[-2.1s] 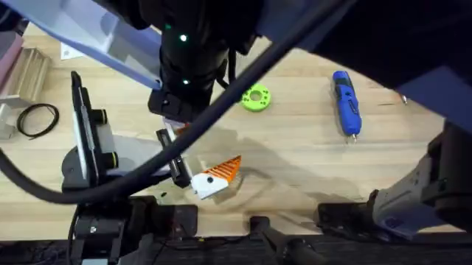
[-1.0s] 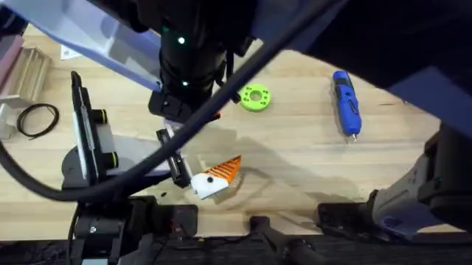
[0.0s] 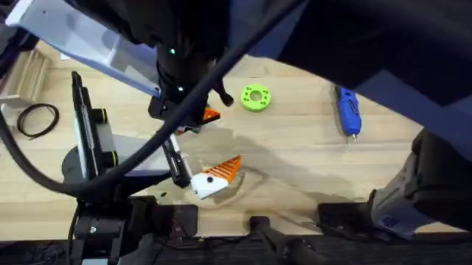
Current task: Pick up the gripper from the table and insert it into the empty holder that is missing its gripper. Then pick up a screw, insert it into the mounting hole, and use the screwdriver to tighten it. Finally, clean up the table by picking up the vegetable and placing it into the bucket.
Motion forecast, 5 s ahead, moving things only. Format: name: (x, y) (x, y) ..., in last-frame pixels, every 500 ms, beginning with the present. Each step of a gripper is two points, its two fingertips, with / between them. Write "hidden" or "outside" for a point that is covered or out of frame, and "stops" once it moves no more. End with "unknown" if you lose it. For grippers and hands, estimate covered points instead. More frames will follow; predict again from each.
small black screw: hidden hidden (183, 117) (183, 117) (183, 117) (183, 117) (183, 117) (188, 130) (192, 138) stops
left gripper: (220, 116)/(240, 155) (220, 116)/(240, 155) (220, 116)/(240, 155) (220, 116)/(240, 155) (220, 116)/(240, 155) (220, 116)/(240, 155) (220, 116)/(240, 155) (226, 126)/(234, 142) (229, 132)/(230, 135) stops
right gripper: (177, 113)/(189, 118) (180, 107)/(196, 112) (183, 100)/(202, 106) (199, 77)/(227, 74) (234, 57)/(269, 48) (283, 61)/(319, 58) (333, 65)/(369, 68) (333, 65)/(370, 69) (334, 71)/(372, 72) (333, 80)/(373, 79) (328, 88)/(368, 86)

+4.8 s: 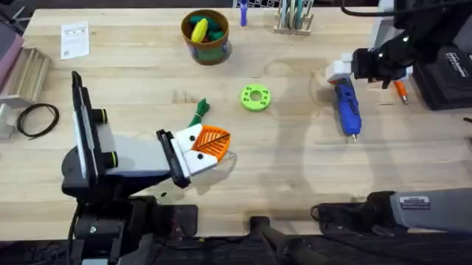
blue electric screwdriver: (347, 105) (347, 105) (346, 105) (345, 107) (356, 64) (369, 9) (294, 5) (235, 5) (191, 26) (158, 45) (149, 52)
right gripper: (330, 82)/(371, 81) (324, 96)/(362, 93) (330, 98)/(355, 95) (334, 100)/(354, 98) outside outside outside outside outside (119, 12)/(133, 0) (131, 38)/(142, 8)

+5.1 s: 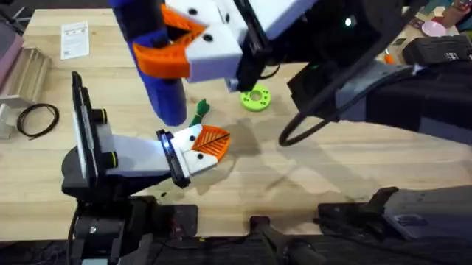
blue electric screwdriver: (149, 53) (153, 63) (160, 63) (160, 68) (156, 68) (156, 68) (156, 69) (157, 70) (157, 72) (164, 71) (206, 55)
right gripper: (133, 45)/(145, 10) (146, 71)/(153, 28) (153, 69)/(159, 29) (153, 76)/(159, 35) (152, 79)/(157, 35) (152, 80)/(157, 36) (152, 82)/(157, 37) (153, 85)/(158, 40) (153, 87)/(159, 42) (158, 85)/(164, 41) (192, 57)/(203, 27)

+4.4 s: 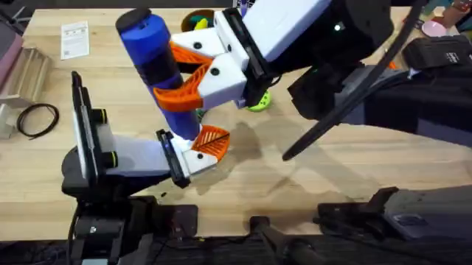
blue electric screwdriver: (158, 73) (200, 58) (243, 42) (297, 40) (341, 62) (325, 73) (319, 77) stops
small black screw: hidden hidden hidden (192, 138) (192, 138) (192, 138) (190, 134) (185, 122) (173, 109) (145, 103) (111, 82)
left gripper: (229, 132)/(230, 135) (229, 132)/(230, 135) (229, 132)/(230, 135) (229, 132)/(230, 135) (229, 132)/(230, 135) (229, 132)/(230, 135) (228, 130)/(232, 139) (222, 119)/(238, 149) (210, 103)/(236, 139) (180, 91)/(217, 114) (148, 74)/(194, 89)
right gripper: (153, 88)/(159, 43) (187, 61)/(198, 29) (221, 33)/(237, 15) (271, 30)/(288, 19) (321, 68)/(330, 52) (310, 83)/(316, 67) (301, 86)/(310, 63) (300, 49)/(315, 21) (326, 52)/(362, 30) (330, 97)/(374, 79) (326, 114)/(369, 96)

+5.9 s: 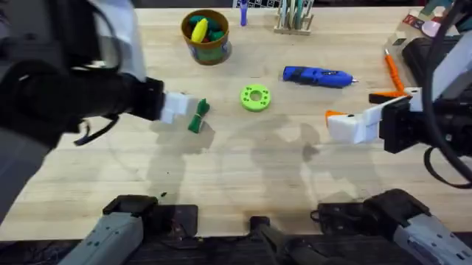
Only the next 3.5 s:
green toy vegetable: (198, 116) (198, 116) (198, 116) (197, 114) (204, 44) (209, 20) (214, 25) (215, 27)
left gripper: (136, 90)/(186, 99) (158, 99)/(196, 107) (180, 108)/(205, 116) (192, 111)/(203, 115) (200, 42)/(208, 45) (205, 18)/(214, 21) (196, 17)/(225, 24) (179, 12)/(223, 22)

